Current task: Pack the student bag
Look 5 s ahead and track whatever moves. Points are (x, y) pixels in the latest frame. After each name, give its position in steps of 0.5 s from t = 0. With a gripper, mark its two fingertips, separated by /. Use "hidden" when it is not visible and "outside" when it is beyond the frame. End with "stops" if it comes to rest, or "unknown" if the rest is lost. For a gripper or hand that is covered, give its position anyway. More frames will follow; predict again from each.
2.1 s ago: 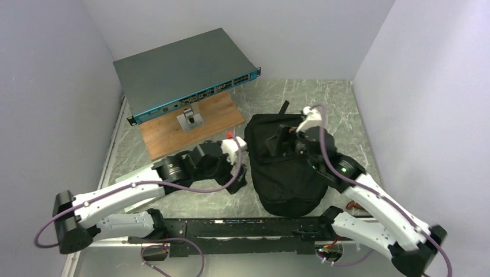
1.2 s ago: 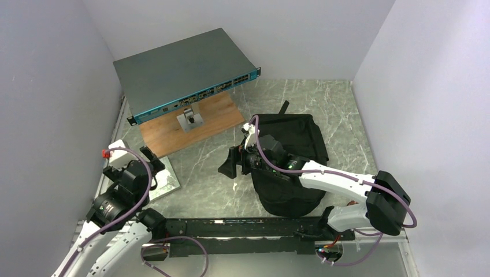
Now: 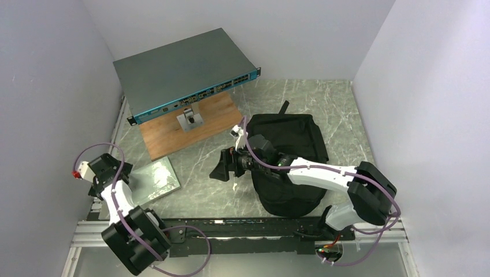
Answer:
pale green book: (152, 182) (155, 181) (177, 175) (198, 175) (206, 175) (206, 175) (208, 174) (230, 167) (251, 166) stops
robot's left gripper: (116, 192)/(125, 171) (120, 189)/(127, 168) (148, 175)/(156, 158) (176, 174)/(184, 159) (172, 178)/(184, 165) (177, 177)/(190, 165) (181, 175)/(194, 164) (207, 176)/(220, 167) (225, 171)/(239, 163) (226, 170)/(241, 163) (227, 167)/(243, 163)
robot's right gripper: (210, 176)/(223, 169) (204, 175)/(218, 170) (202, 177)/(216, 176) (219, 172)/(232, 175) (226, 169)/(238, 172) (226, 173)/(234, 175) (227, 172)/(234, 173) (243, 154)/(250, 155) (273, 161)/(292, 164) (268, 163)/(275, 168) (264, 161)/(269, 166)

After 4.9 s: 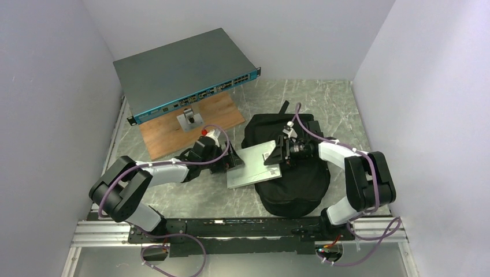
pale green book: (253, 165) (253, 164) (290, 149) (356, 129) (387, 141) (383, 149) (350, 178) (311, 181) (298, 163) (290, 160) hidden
robot's left gripper: (228, 167)/(243, 163) (225, 165)/(242, 163) (212, 145)/(230, 147) (263, 169)/(271, 193) (293, 187)/(295, 211) (291, 179)/(291, 179) (285, 137)/(285, 137) (294, 143)/(294, 143) (298, 155)/(298, 155) stops
robot's right gripper: (265, 163)/(270, 168) (263, 161)/(265, 162) (286, 146)/(290, 146) (370, 147)/(374, 150) (381, 157)/(385, 161) (377, 164)/(382, 166) (353, 187)/(358, 189) (316, 187)/(318, 191) (300, 161)/(300, 165) (286, 166)/(293, 179) (281, 164)/(286, 169)

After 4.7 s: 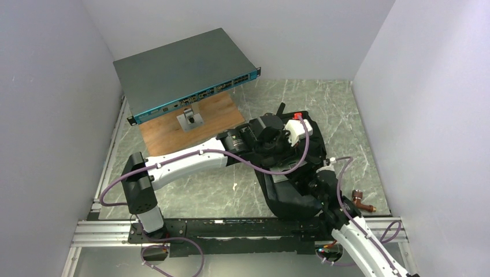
black backpack: (290, 165) (290, 164) (289, 164) (288, 164) (284, 157) (277, 151) stops
robot's left gripper: (296, 154)/(296, 154) (296, 153)/(296, 153) (290, 157)/(290, 157) (292, 185)/(294, 187) (273, 178)/(277, 180) (241, 159)/(246, 161) (245, 169)/(252, 176) (247, 171)/(254, 181) (257, 166)/(265, 173) (282, 155)/(289, 157) (283, 157)/(290, 158)
robot's right gripper: (284, 171)/(289, 179) (276, 158)/(285, 167) (294, 170)/(308, 178) (328, 145)/(348, 156) (310, 151)/(330, 162) (297, 153)/(309, 158) (298, 155)/(305, 157) (300, 154)/(306, 155) (304, 157)/(304, 157) (297, 172)/(297, 172) (271, 192)/(271, 192)

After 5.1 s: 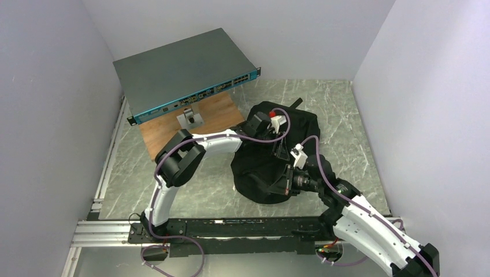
robot's left gripper: (281, 157)/(289, 159) (251, 154)/(258, 162) (252, 181)/(258, 189) (253, 184)/(260, 193) (268, 194)/(276, 203) (274, 191)/(283, 205) (274, 197)/(274, 197) (268, 191)/(268, 191) (249, 174)/(249, 174) (258, 187)/(258, 187) (263, 188)/(263, 188)
robot's right gripper: (269, 190)/(269, 190) (265, 187)/(265, 187) (264, 194)/(265, 194) (267, 206)/(273, 206) (288, 175)/(300, 180) (290, 182)/(302, 189) (285, 187)/(295, 194) (284, 186)/(284, 186) (292, 176)/(294, 177) (274, 179)/(289, 185) (273, 186)/(285, 196)

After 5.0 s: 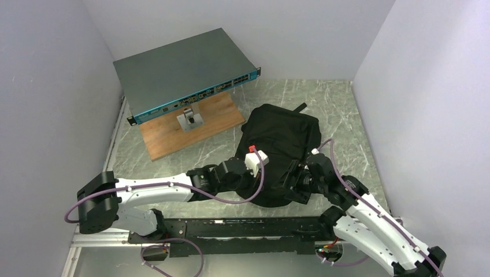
black backpack: (278, 154) (281, 155) (282, 155) (284, 157) (286, 158) (286, 158) (286, 158) (287, 159) (288, 161) (286, 160) (278, 157)
robot's left gripper: (263, 188)/(263, 188) (274, 185)/(274, 185) (277, 189)/(277, 189) (243, 163)/(243, 163) (251, 167)/(251, 167) (252, 170)/(252, 170) (250, 171)/(250, 171) (246, 160)/(246, 160) (248, 153)/(248, 153) (232, 143)/(241, 146) (211, 150)/(228, 157)
robot's right gripper: (273, 186)/(285, 196) (281, 189)/(294, 201) (290, 190)/(293, 195) (308, 183)/(308, 183) (311, 164)/(325, 174) (264, 176)/(282, 172) (258, 189)/(272, 183) (270, 187)/(270, 187) (274, 190)/(274, 189) (273, 188)/(273, 188) (251, 173)/(252, 172)

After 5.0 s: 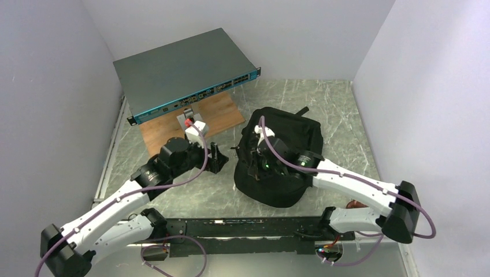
black backpack: (277, 157) (273, 156) (274, 154) (273, 152) (251, 151) (243, 150) (247, 151) (246, 151) (250, 151) (259, 158) (294, 177)
robot's left gripper: (211, 151)/(227, 158) (191, 158)/(210, 161) (164, 159)/(183, 156) (167, 161)/(186, 159) (181, 154)/(200, 156) (197, 150)/(213, 156) (213, 146)/(228, 153) (212, 143)/(227, 151) (212, 130)/(227, 142) (251, 138)/(262, 151) (252, 138)/(264, 152)
robot's right gripper: (249, 172)/(250, 171) (240, 185)/(254, 174) (245, 208)/(257, 190) (247, 183)/(248, 182) (259, 116)/(259, 116) (239, 110)/(239, 109) (255, 124)/(265, 119) (243, 124)/(266, 112) (259, 121)/(283, 112) (255, 118)/(267, 115) (288, 118)/(315, 121)

